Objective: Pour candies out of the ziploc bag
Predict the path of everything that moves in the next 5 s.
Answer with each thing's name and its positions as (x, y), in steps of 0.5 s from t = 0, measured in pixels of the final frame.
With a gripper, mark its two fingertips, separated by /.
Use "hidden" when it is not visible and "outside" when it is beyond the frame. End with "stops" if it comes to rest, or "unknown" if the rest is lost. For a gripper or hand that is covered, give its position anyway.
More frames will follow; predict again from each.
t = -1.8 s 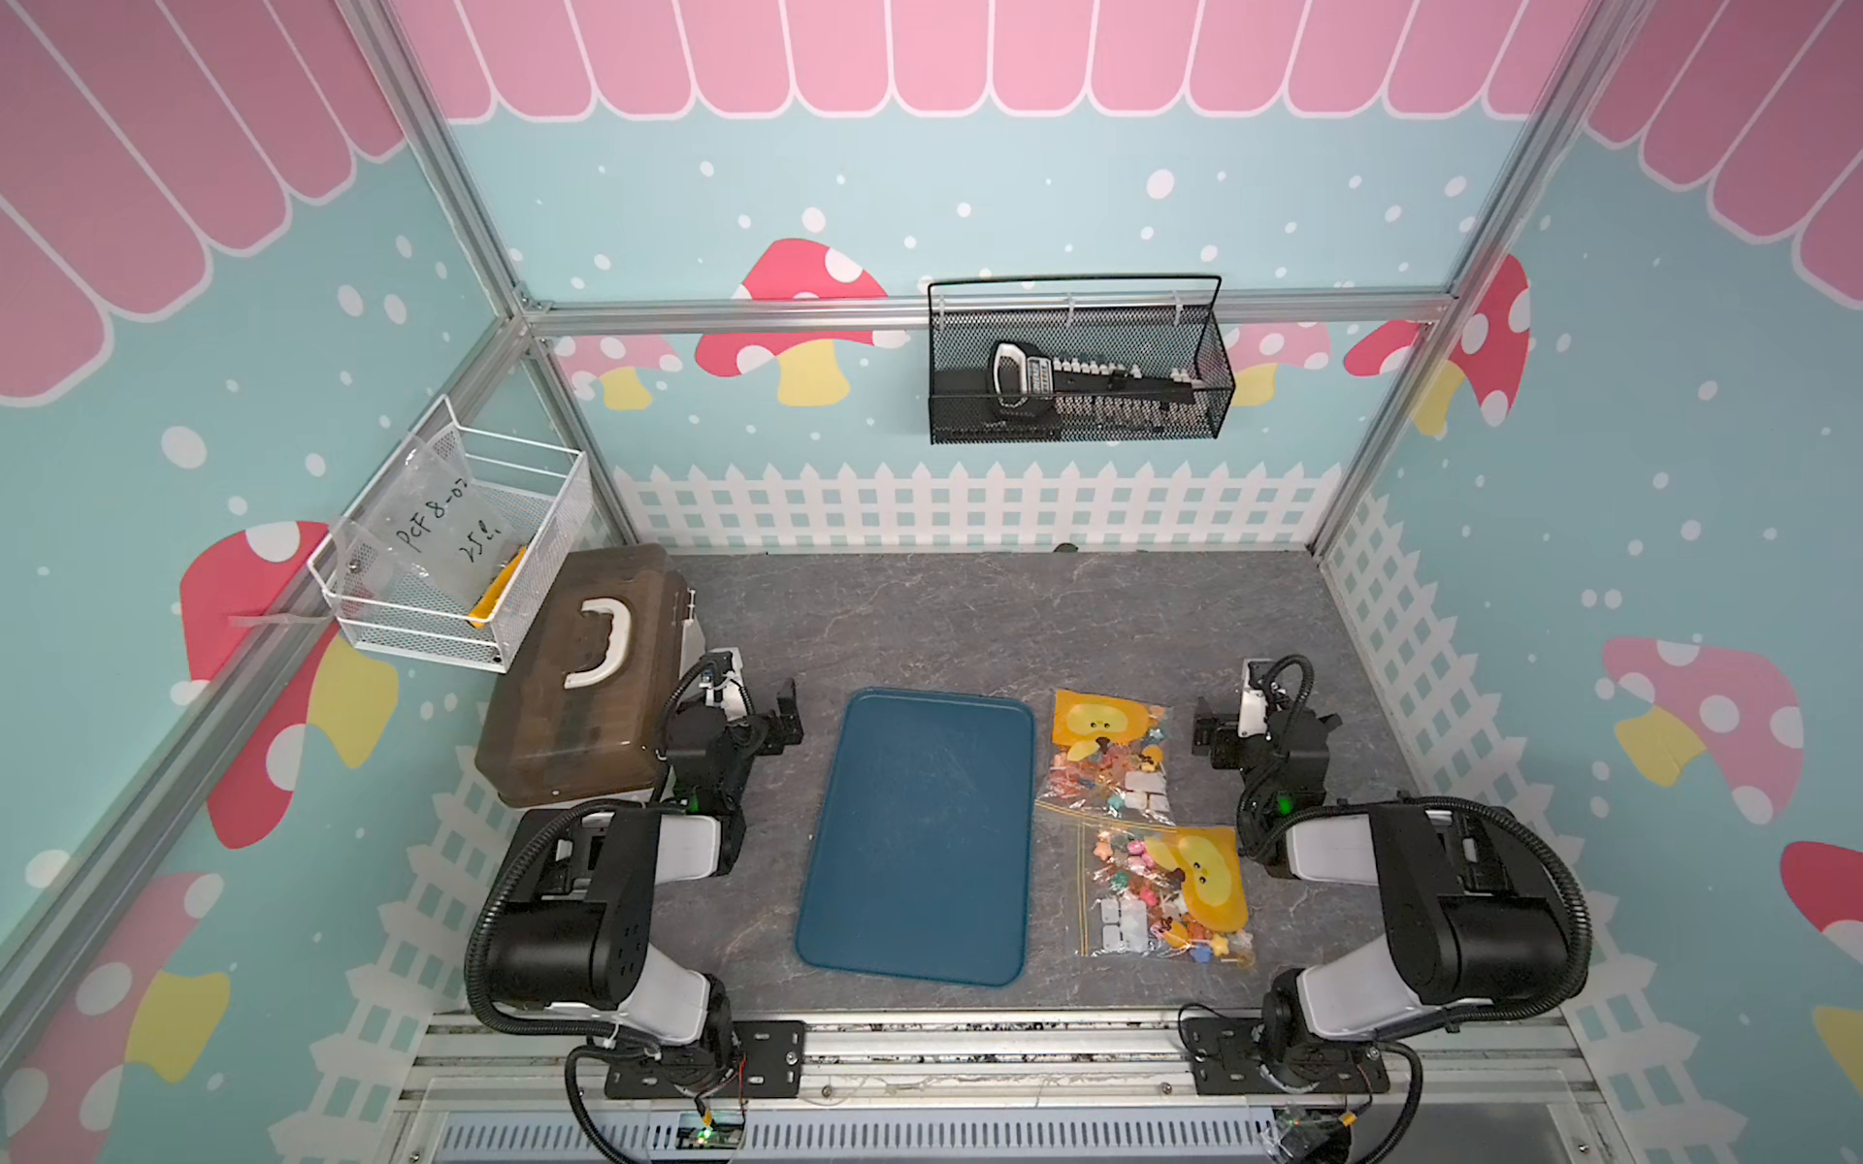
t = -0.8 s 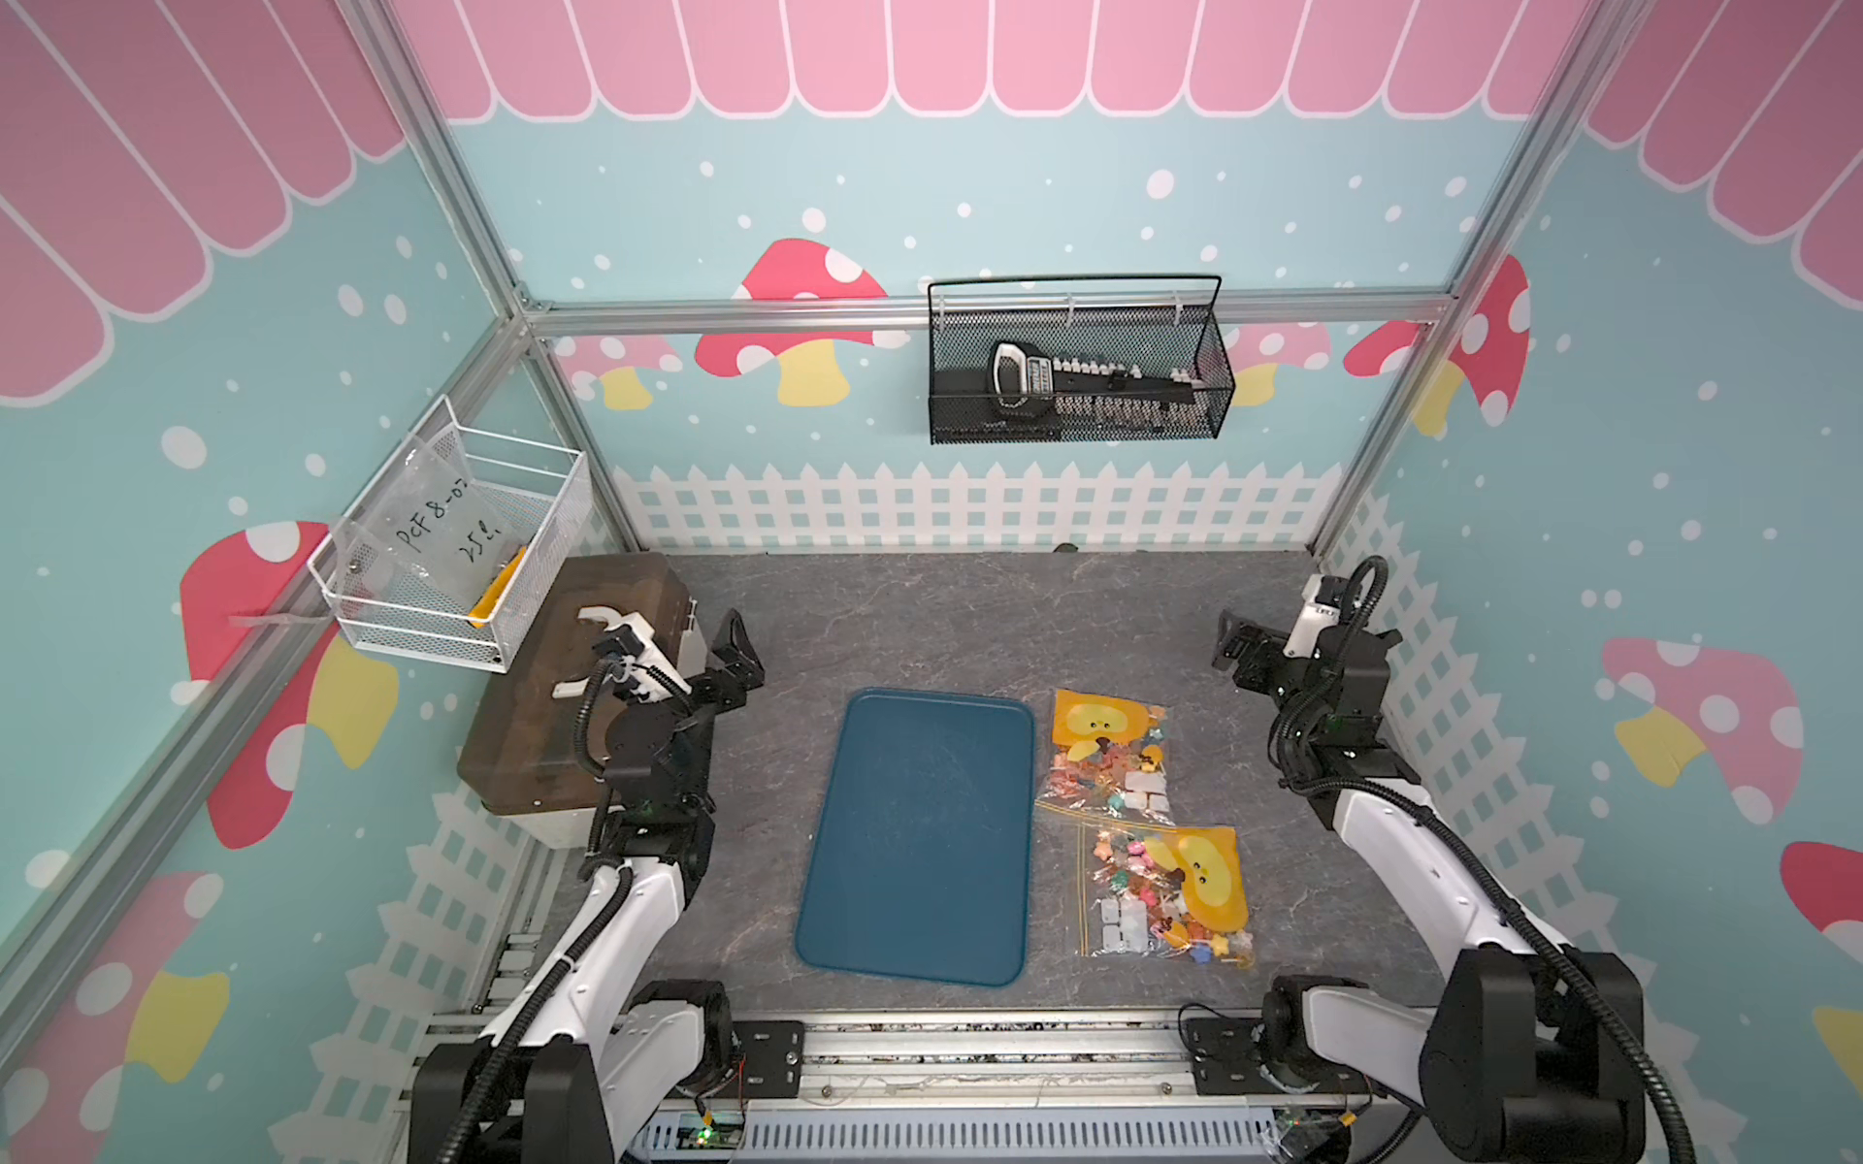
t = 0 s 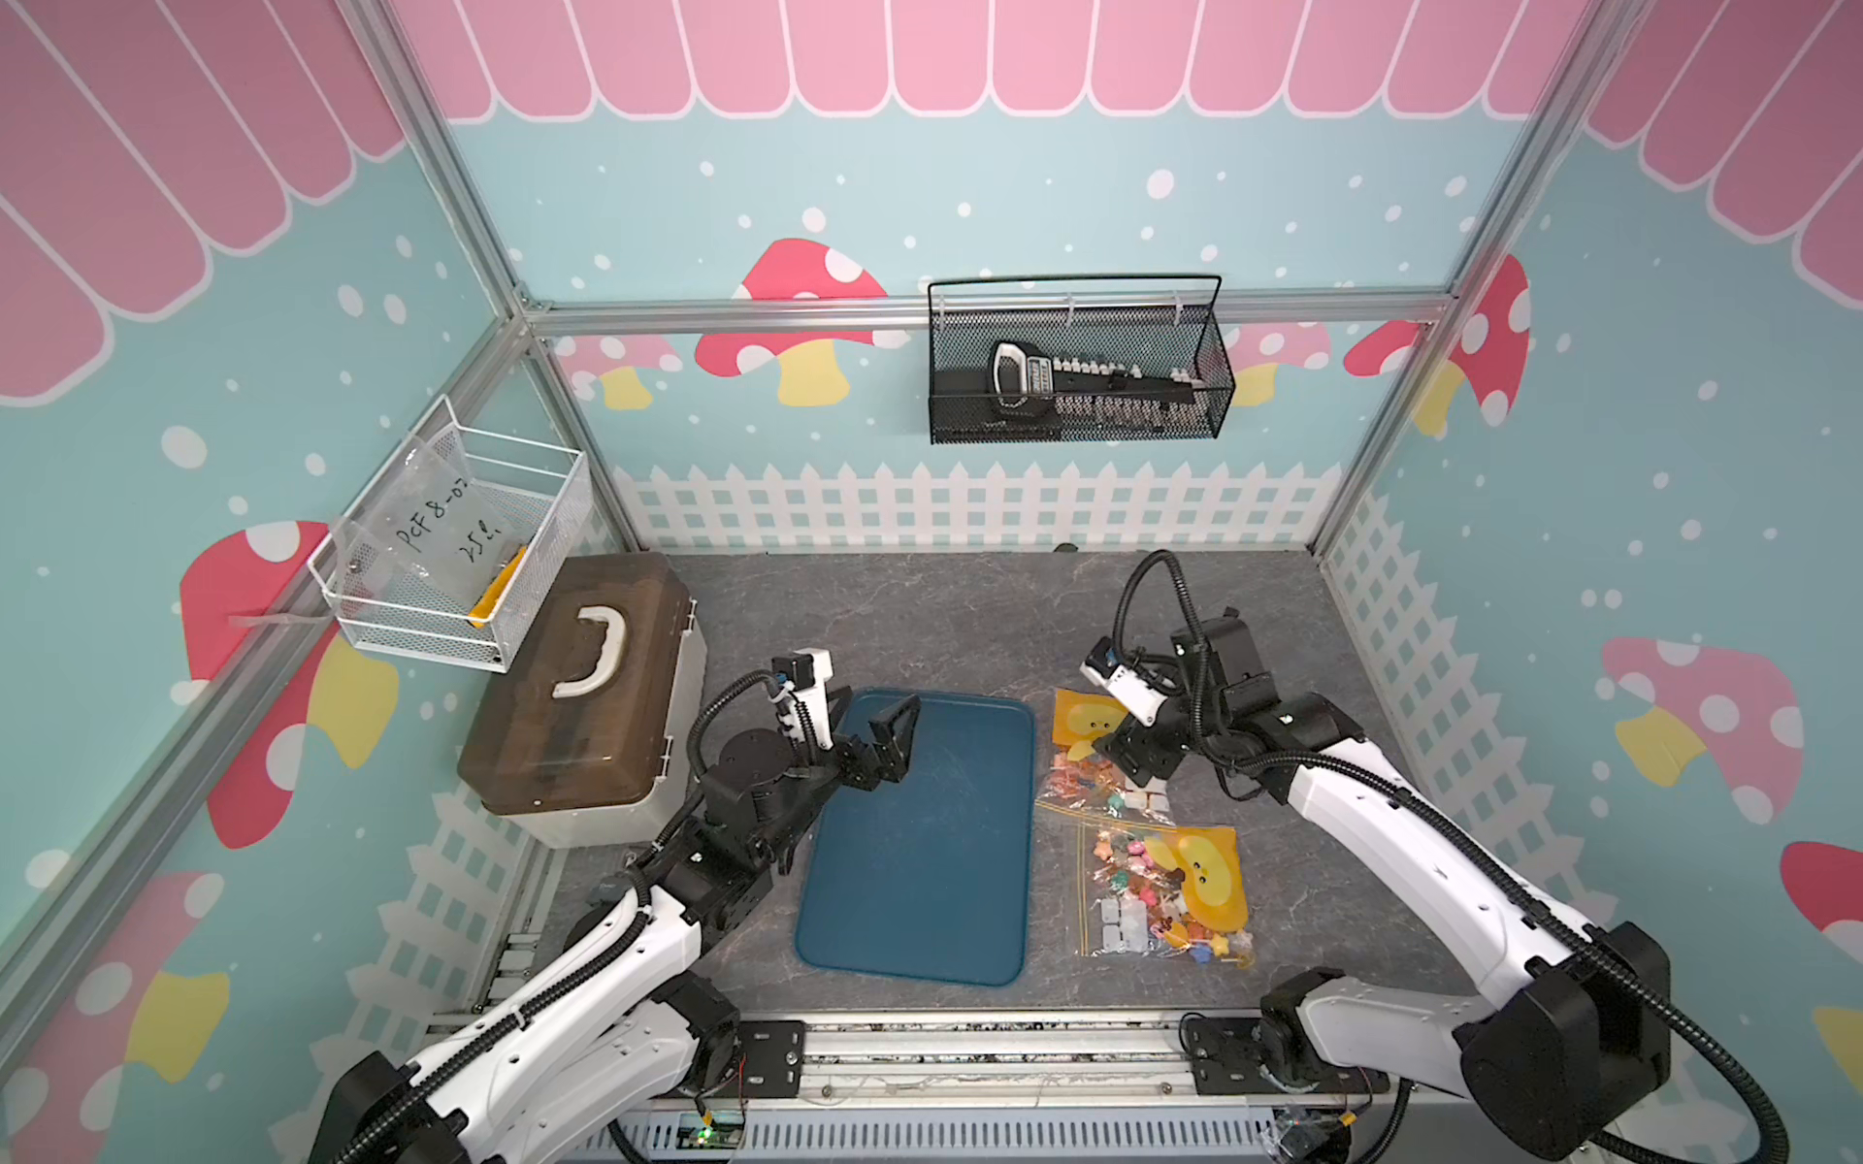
robot's left gripper: (852, 691)/(917, 701) (820, 703)/(889, 704) (808, 709)/(877, 705) (808, 709)/(877, 705) (809, 711)/(878, 706) (812, 713)/(881, 709) (819, 714)/(887, 712) (833, 701)/(901, 708) (814, 697)/(885, 700) stops
robot's right gripper: (1097, 747)/(1136, 693) (1097, 840)/(1110, 778) (1088, 851)/(1099, 802) (1090, 821)/(1097, 792) (1091, 809)/(1093, 801) (1084, 795)/(1084, 794) (1077, 758)/(1078, 757) (1093, 683)/(1094, 683) (1055, 766)/(1083, 734) (1042, 824)/(1071, 779) (1057, 817)/(1075, 790)

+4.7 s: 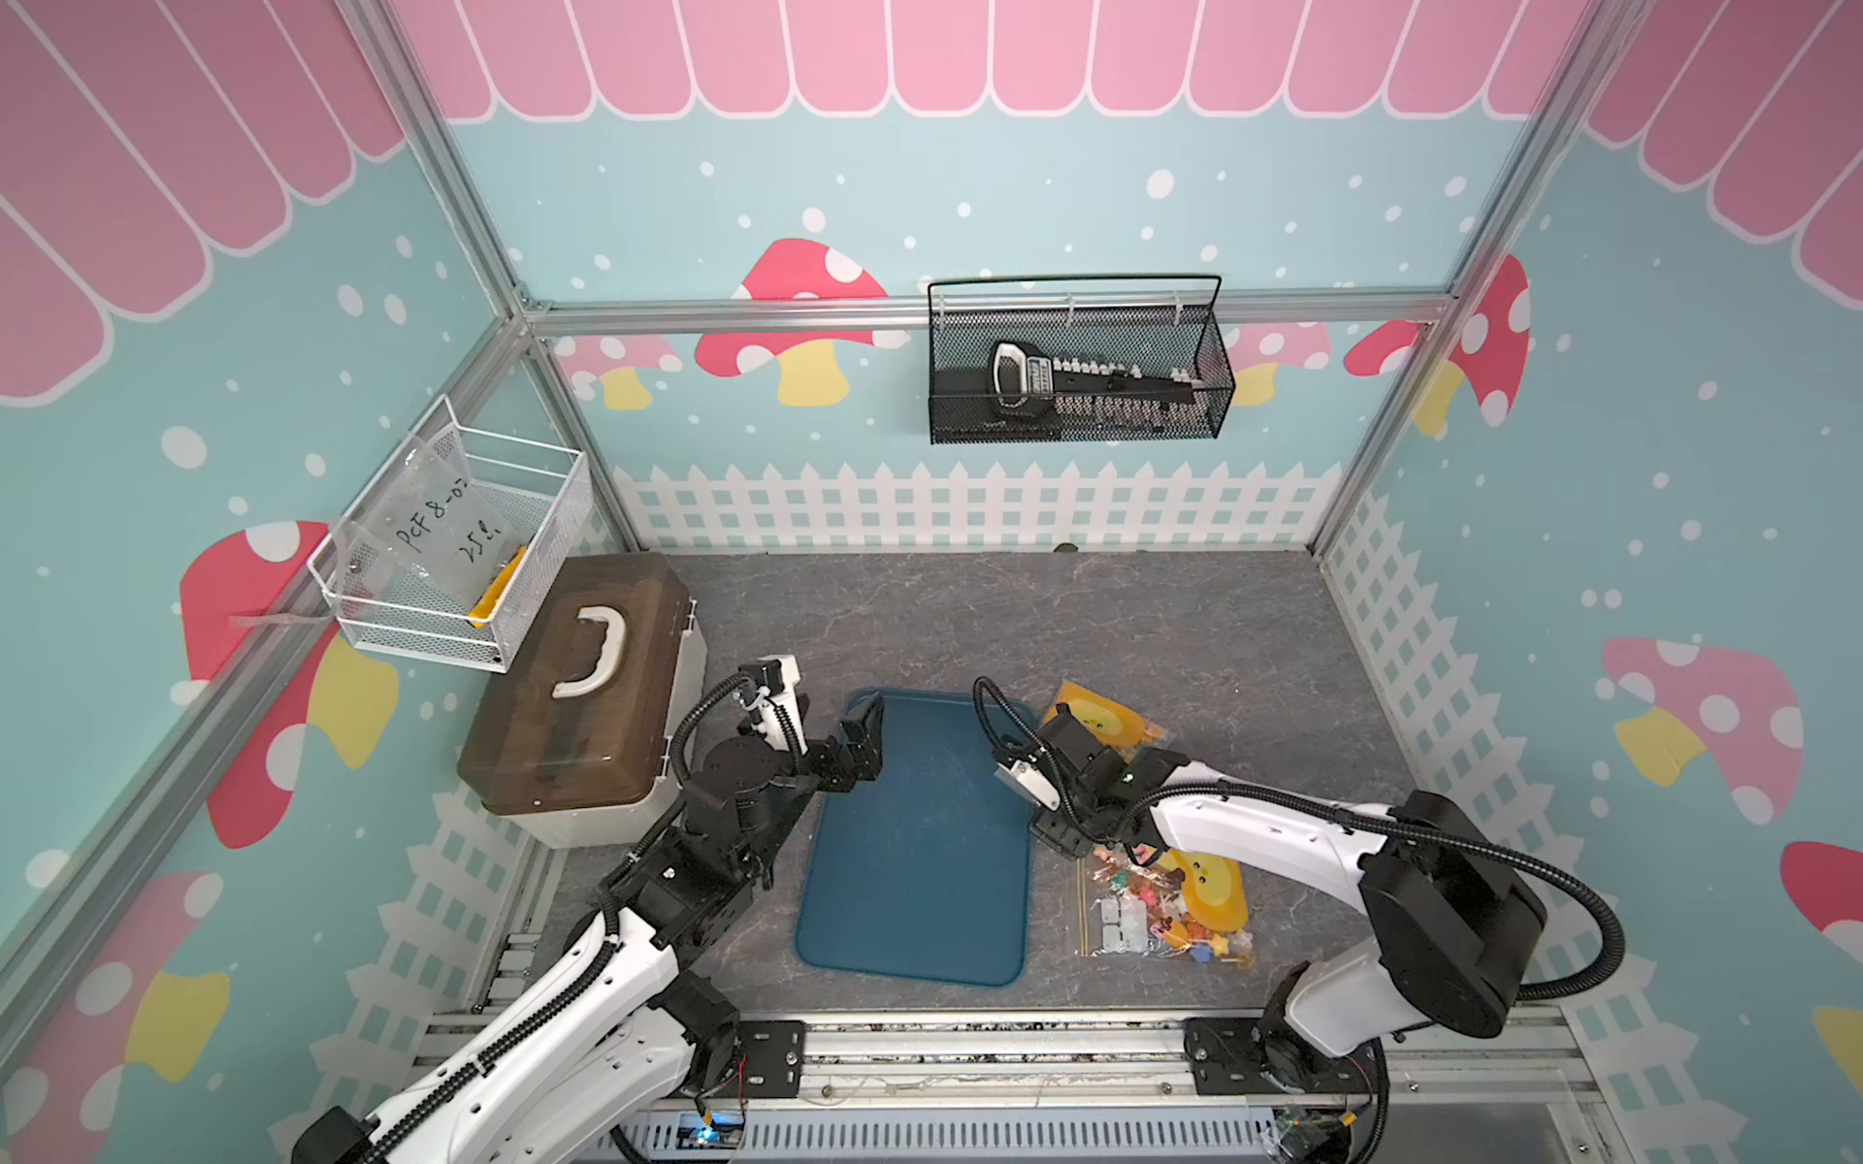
ziploc bag of candies: (1083, 762) (1083, 760) (1092, 751) (1095, 725) (1099, 713) (1104, 727) stops
robot's left gripper: (809, 698)/(881, 700) (811, 699)/(882, 701) (820, 701)/(891, 707) (845, 681)/(914, 705) (863, 682)/(929, 710) (880, 685)/(945, 716) (947, 678)/(1004, 724) (1037, 695)/(1067, 758) (1097, 702)/(1114, 756) (1117, 705)/(1127, 743) (1116, 731)/(1119, 739)
robot's right gripper: (1046, 826)/(1074, 782) (1066, 802)/(1070, 796) (1070, 745)/(1071, 744) (1088, 698)/(1089, 697) (1105, 669)/(1106, 669) (1128, 674)/(1129, 674) (1120, 680)/(1145, 683) (1219, 678)/(1251, 691) (1175, 712)/(1208, 714) (1156, 705)/(1185, 704) (1156, 701)/(1186, 700)

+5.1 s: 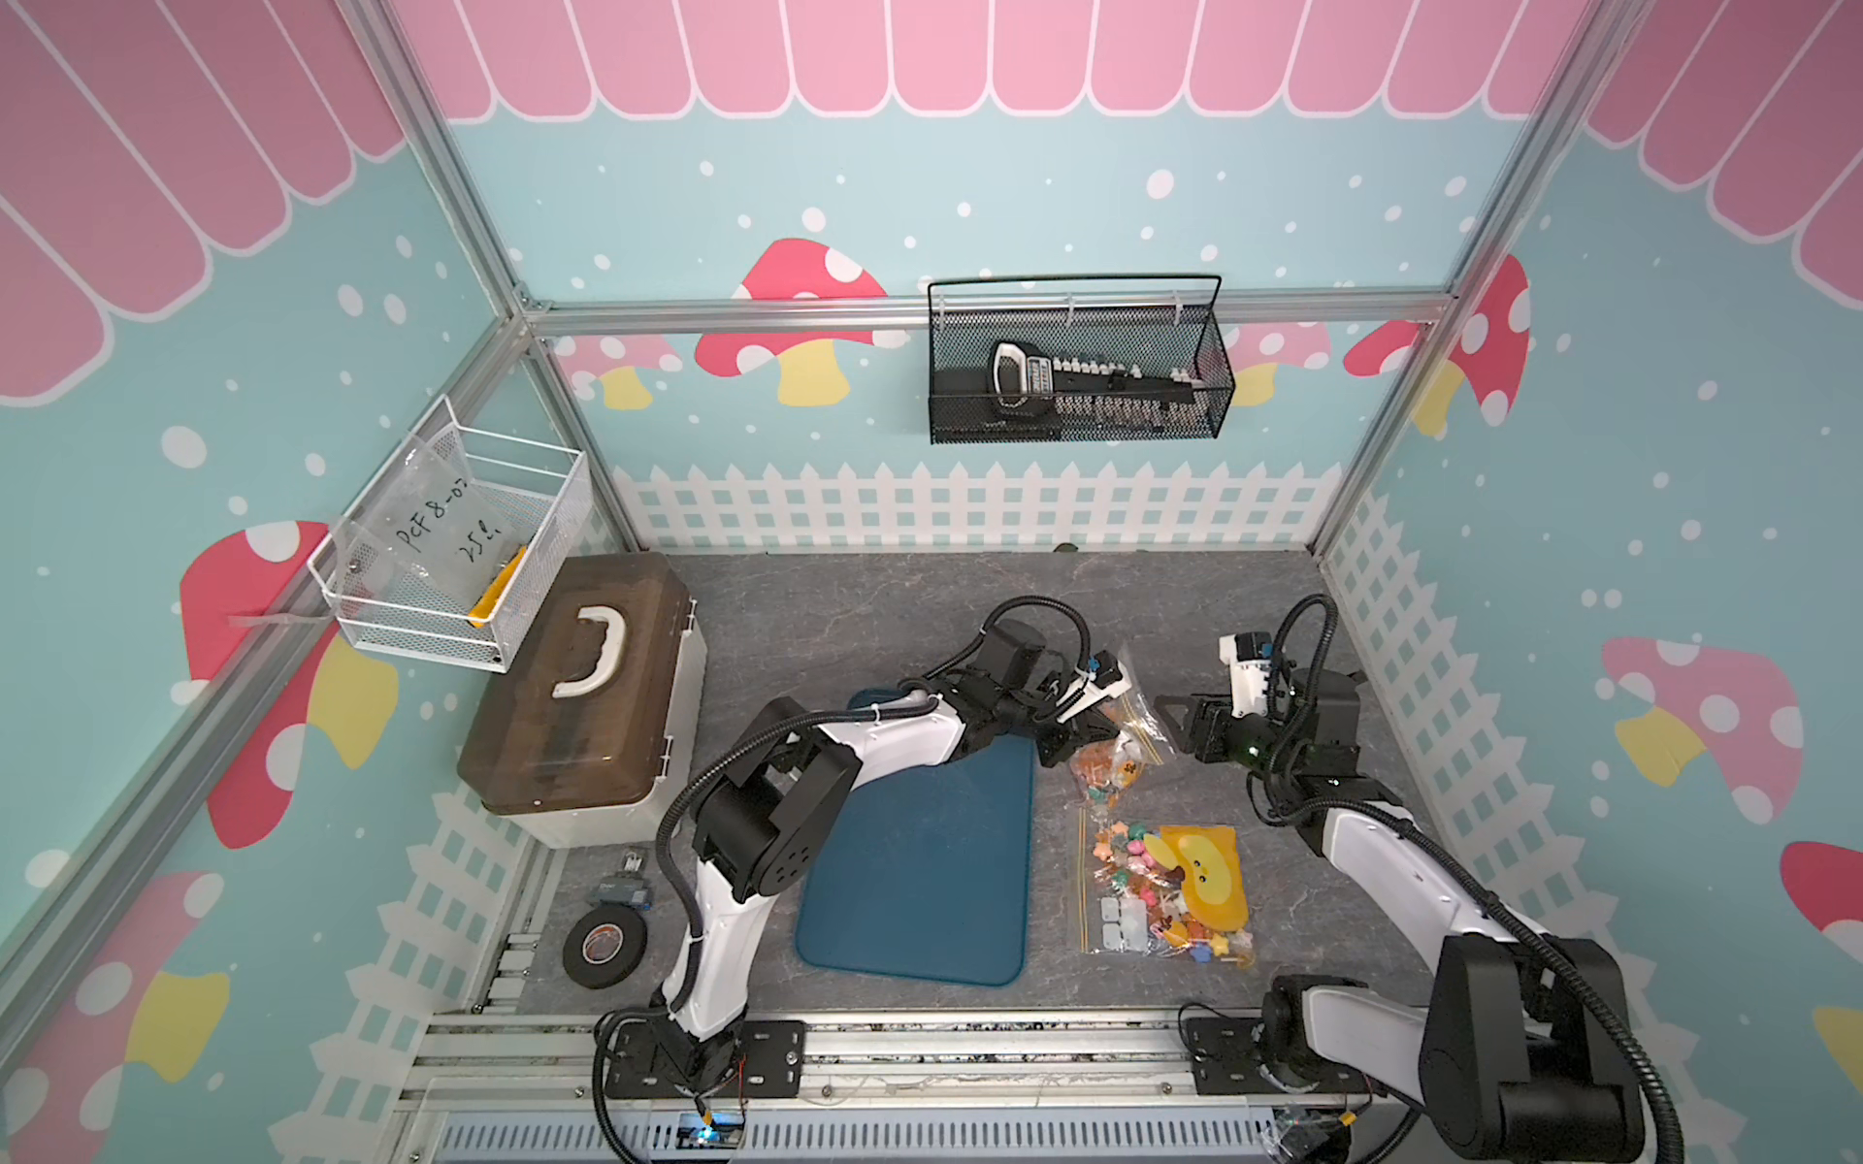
robot's right gripper: (1158, 701)/(1187, 700) (1170, 698)/(1201, 699) (1109, 718)/(1138, 711) (1100, 705)/(1125, 700) (1101, 699)/(1118, 698) (1102, 698)/(1104, 698) (1111, 712)/(1112, 712) (1120, 726)/(1133, 726) (1113, 738)/(1146, 738) (1125, 730)/(1158, 732) (1137, 726)/(1171, 731)

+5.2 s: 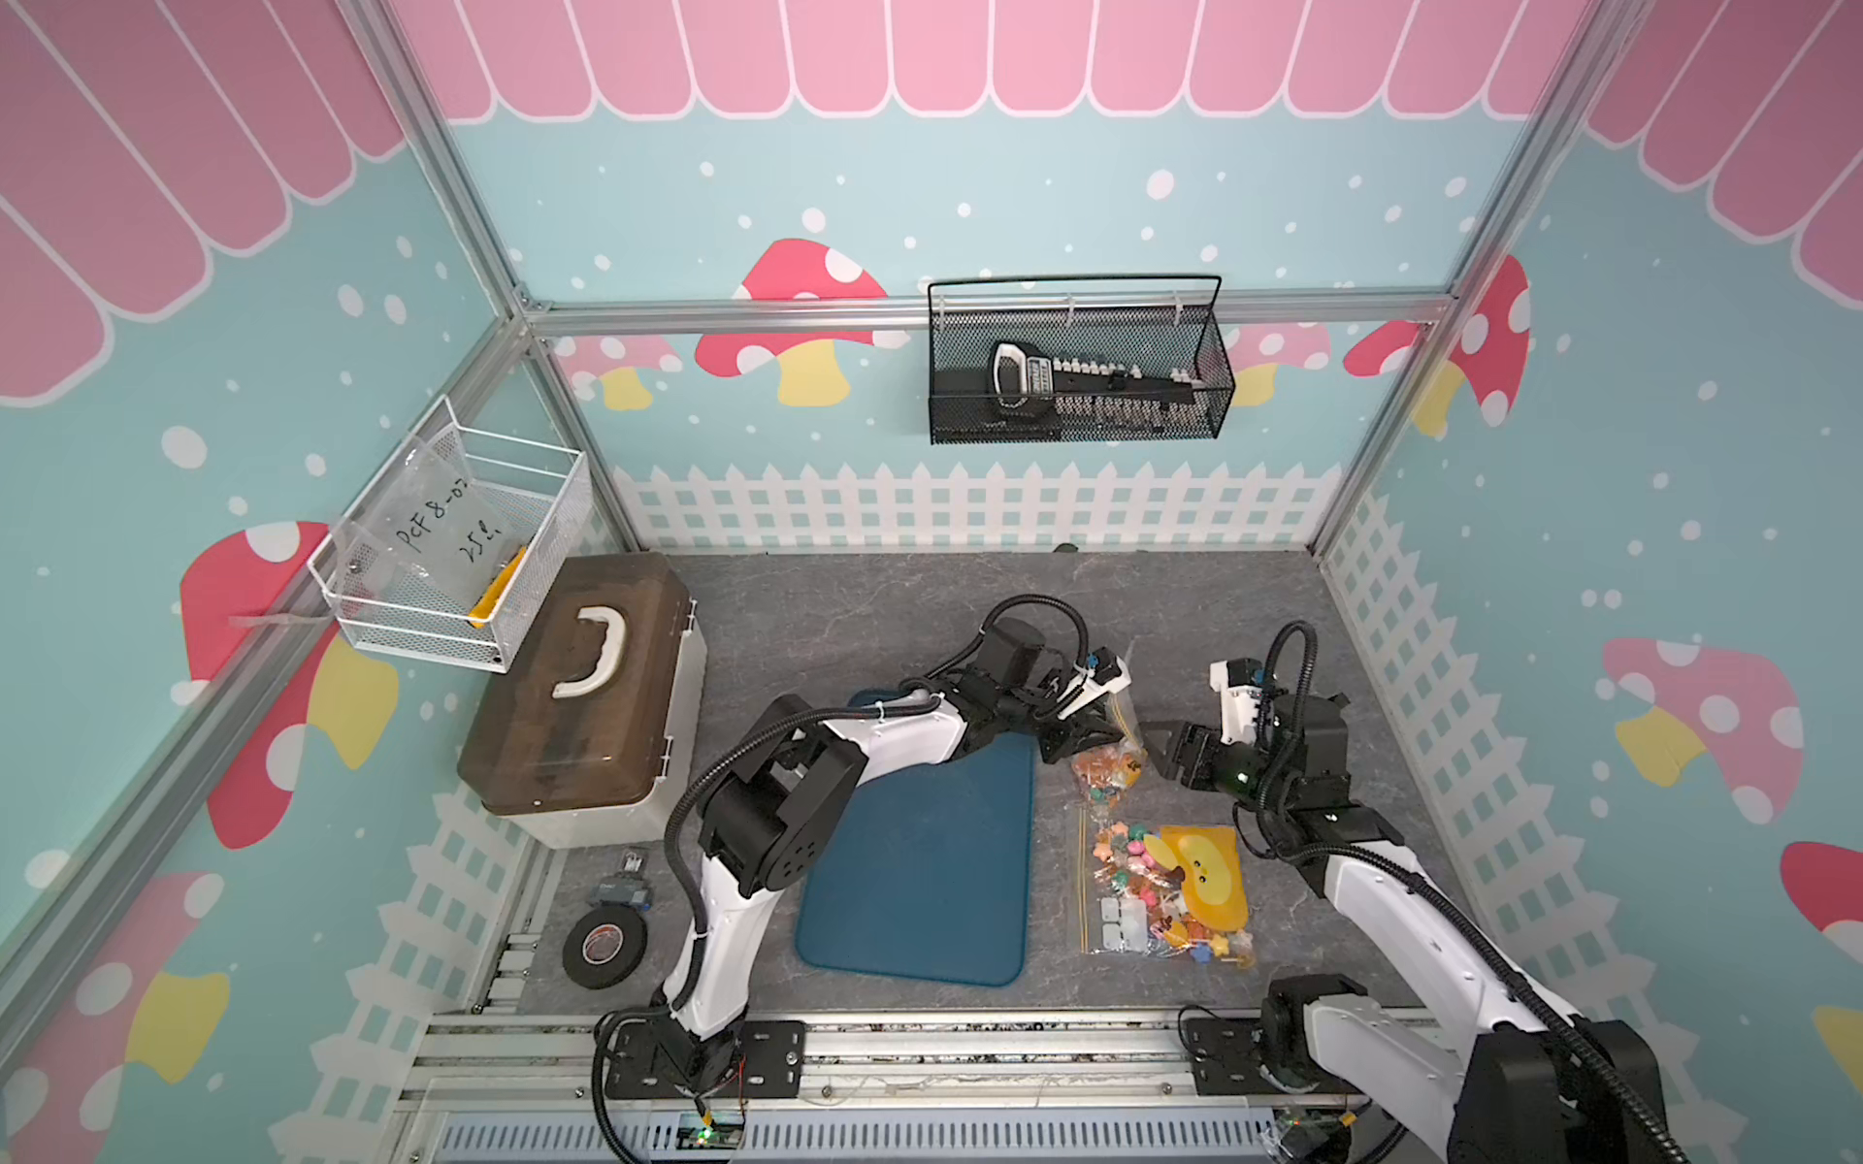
robot's right gripper: (1138, 727)/(1173, 733) (1146, 725)/(1181, 730) (1140, 716)/(1175, 699) (1120, 760)/(1140, 731) (1116, 752)/(1135, 724) (1130, 733)/(1153, 706) (1103, 740)/(1123, 711) (1096, 741)/(1115, 713) (1100, 729)/(1108, 719) (1116, 722)/(1117, 722) (1121, 724)/(1122, 723)

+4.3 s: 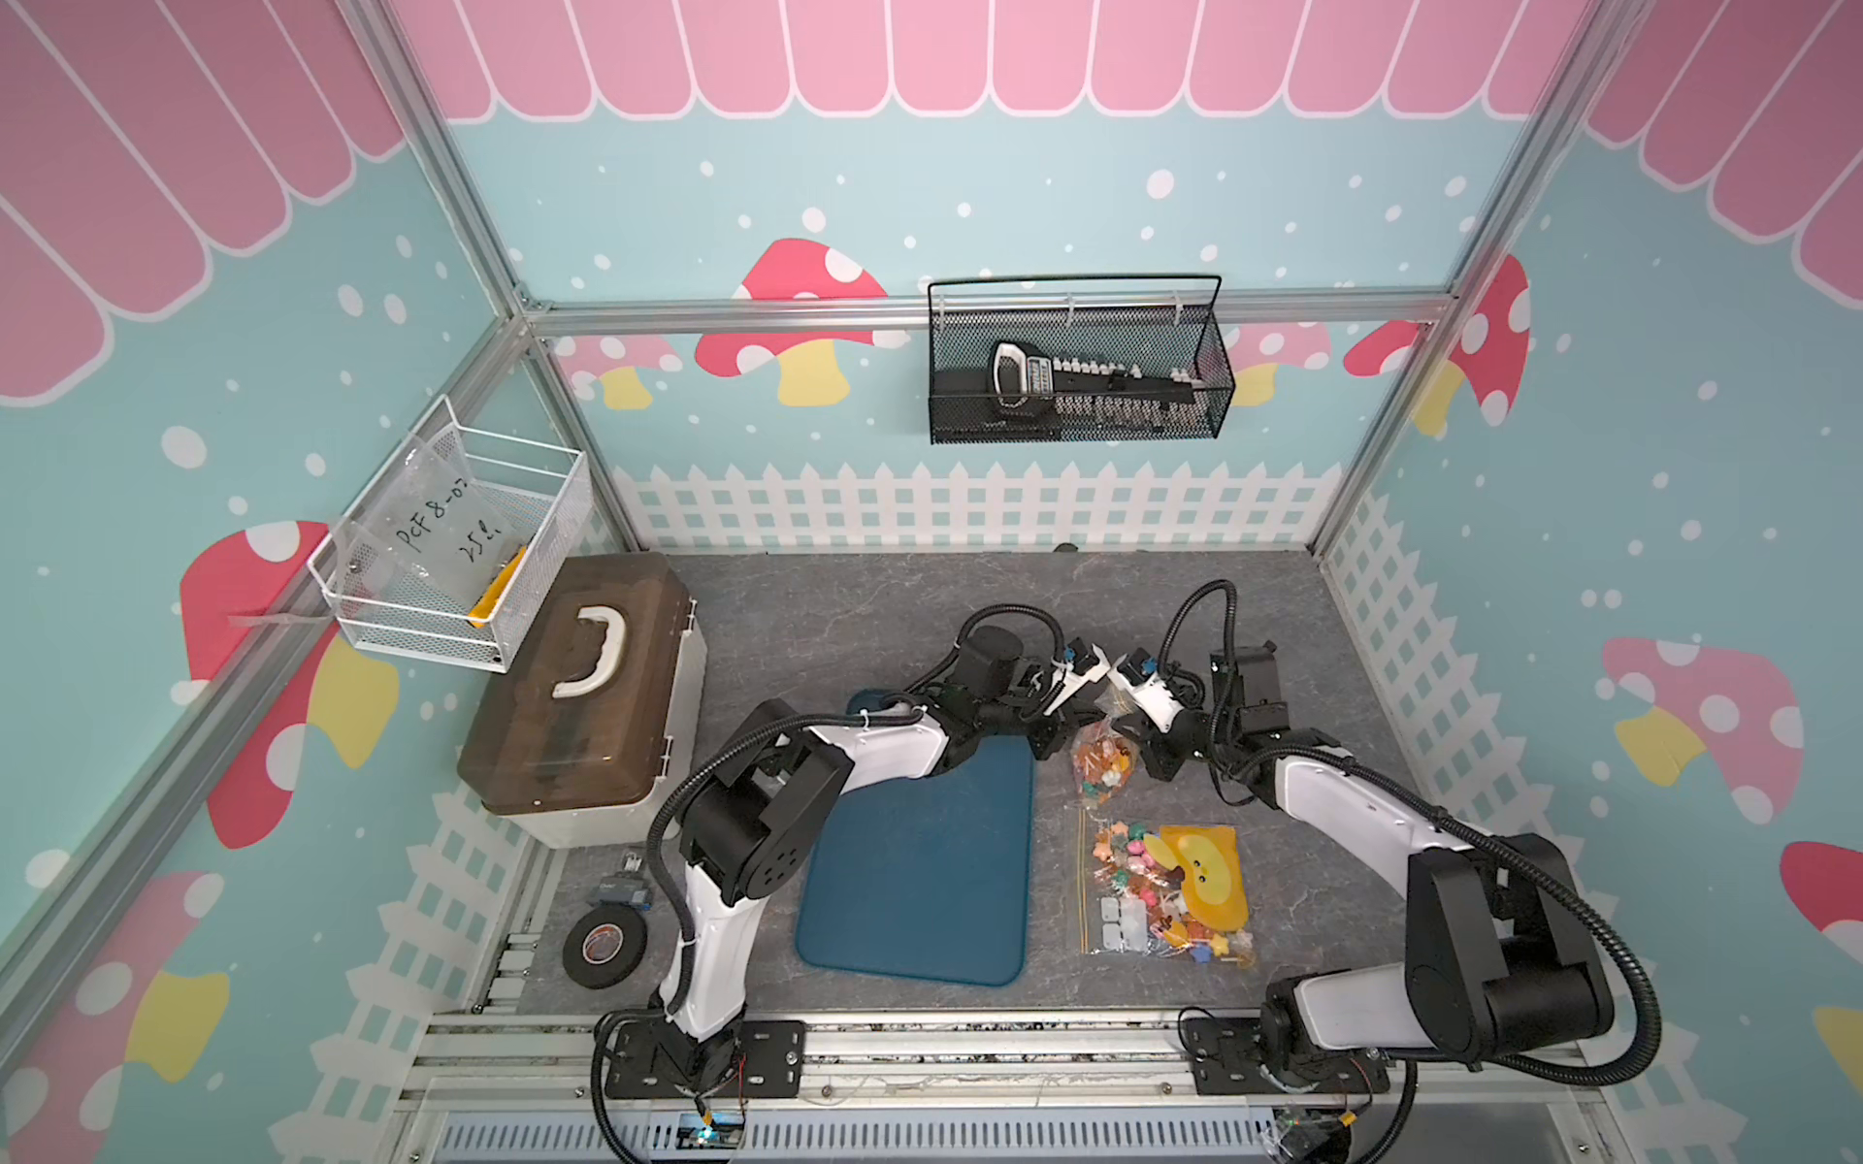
robot's right gripper: (1112, 723)/(1112, 722) (1119, 724)/(1120, 723) (1124, 724)/(1125, 723) (1161, 699)/(1177, 689) (1130, 708)/(1151, 697) (1076, 718)/(1105, 698) (1070, 714)/(1104, 694) (1074, 707)/(1087, 699) (1083, 705)/(1092, 701) (1093, 703)/(1105, 697) (1104, 705)/(1105, 705)

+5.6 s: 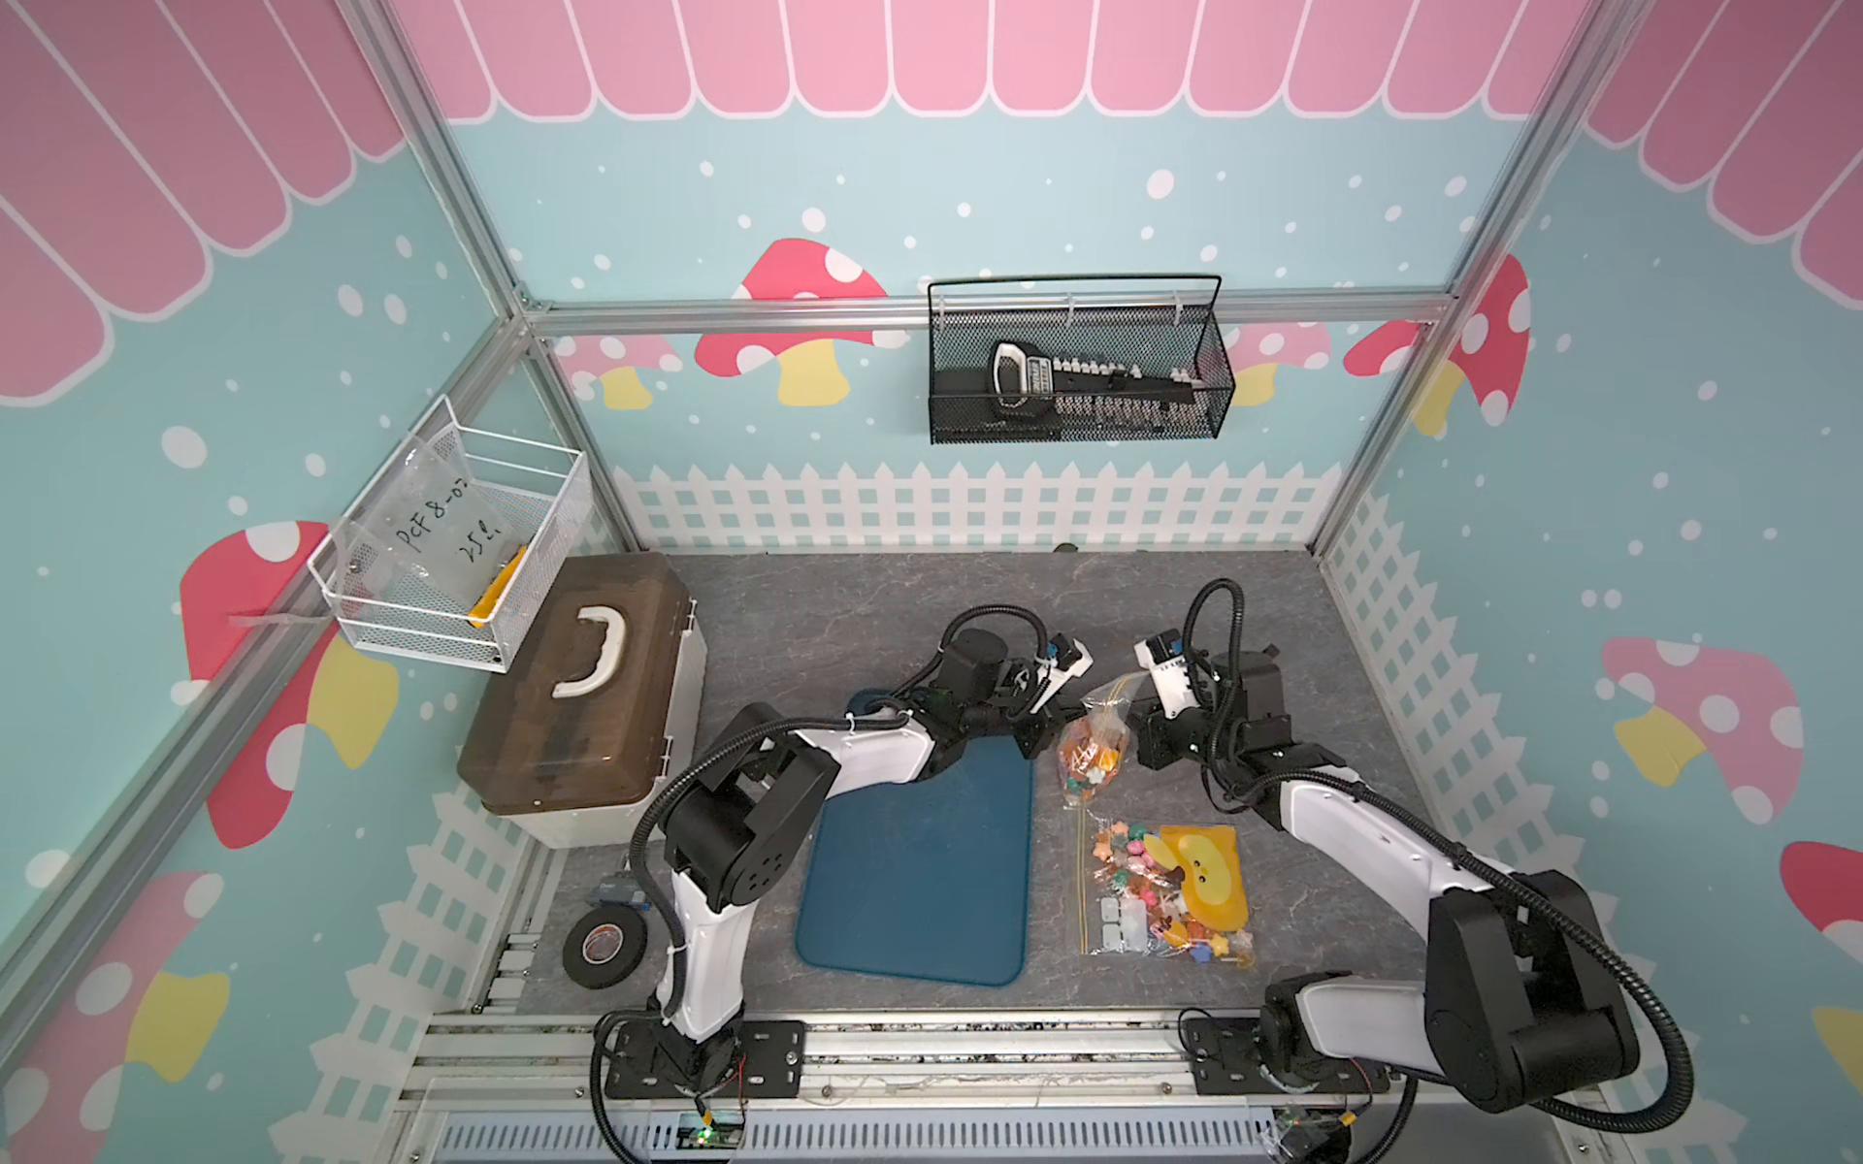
ziploc bag of candies: (1097, 733) (1105, 736) (1109, 736) (1109, 733) (1103, 730) (1100, 730) (1107, 729) (1123, 728) stops
robot's left gripper: (1088, 707)/(1088, 709) (1087, 708)/(1088, 709) (1082, 705)/(1083, 706) (1088, 707)/(1088, 709) (1090, 702)/(1091, 703) (1090, 702)/(1091, 703) (1092, 703)/(1093, 704) (1093, 691)/(1096, 695) (1081, 679)/(1099, 718) (1118, 688)/(1129, 750) (1132, 735)/(1130, 781)
robot's right gripper: (1121, 711)/(1121, 710) (1140, 714)/(1141, 714) (1156, 715)/(1157, 715) (1177, 686)/(1214, 676) (1164, 686)/(1201, 698) (1139, 719)/(1168, 737) (1149, 722)/(1152, 723) (1188, 712)/(1189, 713) (1180, 693)/(1182, 693) (1169, 692)/(1171, 693) (1165, 688)/(1167, 689)

